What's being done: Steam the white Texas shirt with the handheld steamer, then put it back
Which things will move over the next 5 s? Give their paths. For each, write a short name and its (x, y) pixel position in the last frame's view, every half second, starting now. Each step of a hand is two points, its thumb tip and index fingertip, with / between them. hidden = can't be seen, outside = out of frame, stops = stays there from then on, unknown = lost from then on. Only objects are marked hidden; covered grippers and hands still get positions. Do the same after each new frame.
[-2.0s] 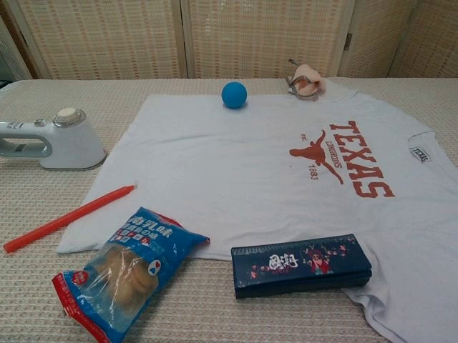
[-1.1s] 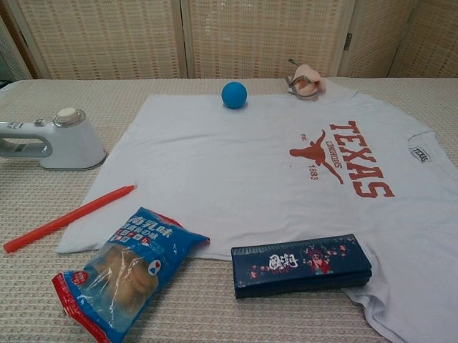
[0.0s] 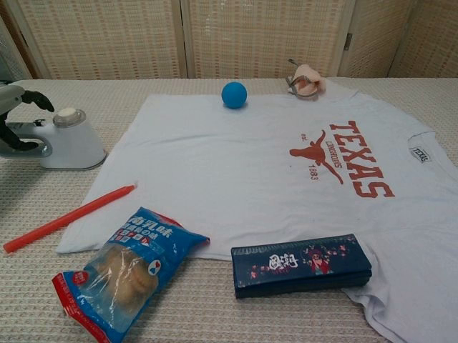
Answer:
white handheld steamer: (57, 141) (57, 141) (61, 136) (87, 117) (140, 130) (176, 148) (157, 147) (104, 133) (122, 116) (172, 127) (191, 143)
left robot hand: (37, 145)/(53, 111) (38, 143)/(39, 122) (49, 139)/(45, 115) (74, 122)/(72, 95) (127, 131)/(130, 102) (163, 146)/(168, 119) (147, 147)/(148, 122) (92, 135)/(90, 114) (109, 121)/(108, 99) (159, 129)/(160, 105) (179, 141)/(182, 118)
right robot hand: outside outside outside (443, 195)/(387, 175) (418, 226)/(355, 212) (414, 237)/(353, 222) (413, 236)/(351, 221) (411, 234)/(349, 219) (412, 232)/(349, 217) (415, 233)/(353, 218) (417, 235)/(355, 220)

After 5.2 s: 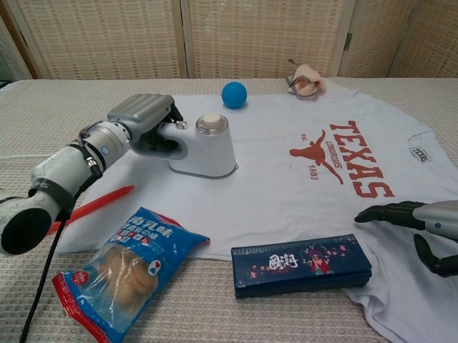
white handheld steamer: (190, 146) (212, 177) (210, 168) (160, 144) (195, 171) (205, 174) (108, 123) (54, 128) (52, 141) stops
left robot hand: (178, 145)/(181, 122) (198, 174)/(205, 146) (192, 162)/(204, 134) (149, 144)/(153, 120) (182, 168)/(189, 141) (189, 171)/(199, 140) (94, 128)/(94, 101) (39, 134)/(37, 109) (32, 148)/(32, 111) (16, 151)/(22, 88) outside
right robot hand: (417, 235)/(355, 220) (419, 237)/(355, 222) (421, 234)/(358, 219) (416, 236)/(354, 220) (417, 237)/(354, 222) (424, 232)/(359, 215) (452, 198)/(387, 177) (457, 180)/(409, 155) (457, 171)/(420, 145) (457, 146)/(437, 119) outside

